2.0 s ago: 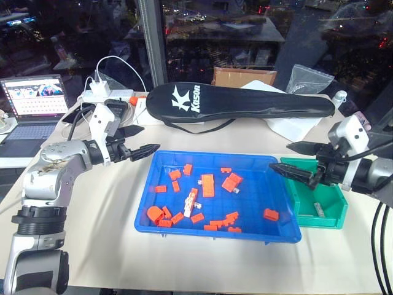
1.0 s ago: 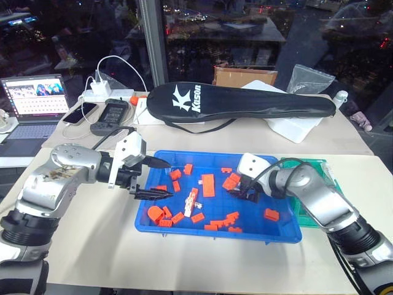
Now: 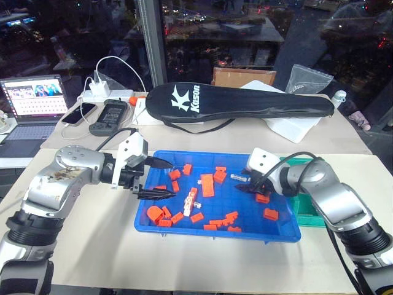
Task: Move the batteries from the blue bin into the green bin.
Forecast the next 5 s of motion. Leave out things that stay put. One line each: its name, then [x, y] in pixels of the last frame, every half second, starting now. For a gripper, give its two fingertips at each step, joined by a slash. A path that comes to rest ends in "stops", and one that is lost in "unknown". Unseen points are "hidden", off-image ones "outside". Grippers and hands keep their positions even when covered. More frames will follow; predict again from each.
silver battery: [239, 178] [238, 181] [237, 185] [278, 144] [317, 168] [300, 184] hidden hidden hidden hidden hidden
left gripper: [176, 194]/[174, 166] [177, 194]/[175, 166] [178, 194]/[175, 165] [187, 183]/[184, 155] [195, 181]/[191, 154] [185, 182]/[181, 155] [178, 183]/[172, 157] [171, 183]/[163, 159] [164, 181]/[156, 157] [156, 192]/[149, 167] [147, 204]/[142, 177]
right gripper: [235, 186]/[240, 171] [234, 187]/[239, 176] [234, 187]/[238, 181] [275, 147]/[278, 142] [314, 173]/[319, 165] [298, 185]/[304, 179] [263, 192]/[268, 174] [228, 199]/[232, 169] [202, 200]/[200, 160] [199, 202]/[193, 176] [196, 203]/[187, 193]

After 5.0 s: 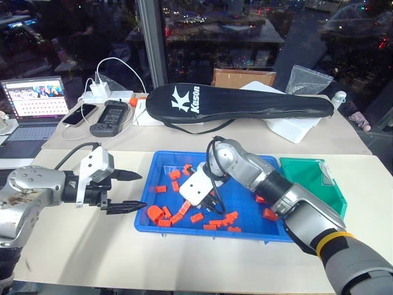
silver battery: hidden [193, 203] [193, 203] [193, 203] [192, 203] [221, 194] [287, 179] [302, 205] hidden hidden hidden
long orange and white brick: [188, 202] [203, 189] [241, 176] hidden hidden hidden [241, 177] [241, 177] hidden [241, 177] [241, 177]
left gripper: [147, 204]/[142, 177] [153, 200]/[148, 174] [161, 197]/[158, 171] [161, 192]/[158, 167] [161, 187]/[156, 162] [170, 185]/[165, 160] [184, 181]/[180, 155] [179, 186]/[175, 160] [173, 188]/[171, 162] stops
right gripper: [196, 203]/[187, 193] [211, 189]/[201, 181] [246, 180]/[239, 171] [207, 199]/[205, 178] [193, 211]/[193, 192] [220, 198]/[222, 190] [285, 181]/[290, 174] [268, 162]/[278, 147] [219, 179]/[230, 158] [203, 188]/[209, 166] [206, 190]/[204, 170]

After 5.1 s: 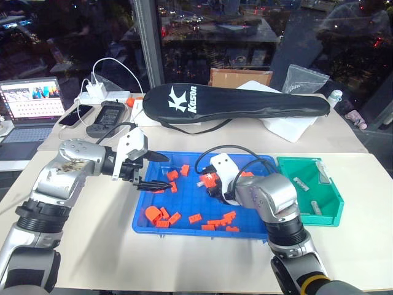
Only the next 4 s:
silver battery: [204, 182] [204, 182] [204, 182] [204, 182] [205, 183] [228, 179] [305, 158] [312, 185] [303, 194]
large flat orange brick: [210, 183] [234, 178] [244, 191] [240, 199] [240, 199] [241, 199] [245, 198] [241, 197] [241, 197]
left gripper: [173, 186]/[170, 160] [174, 185]/[171, 160] [174, 185]/[171, 160] [173, 187]/[169, 161] [172, 188]/[168, 162] [177, 185]/[173, 160] [192, 179]/[189, 153] [194, 167]/[189, 142] [192, 154]/[183, 130]
right gripper: [208, 191]/[203, 171] [232, 187]/[230, 168] [224, 183]/[232, 163] [203, 187]/[215, 167] [199, 194]/[207, 176] [223, 183]/[228, 176] [299, 160]/[305, 154] [307, 170]/[320, 161] [298, 156]/[323, 142]

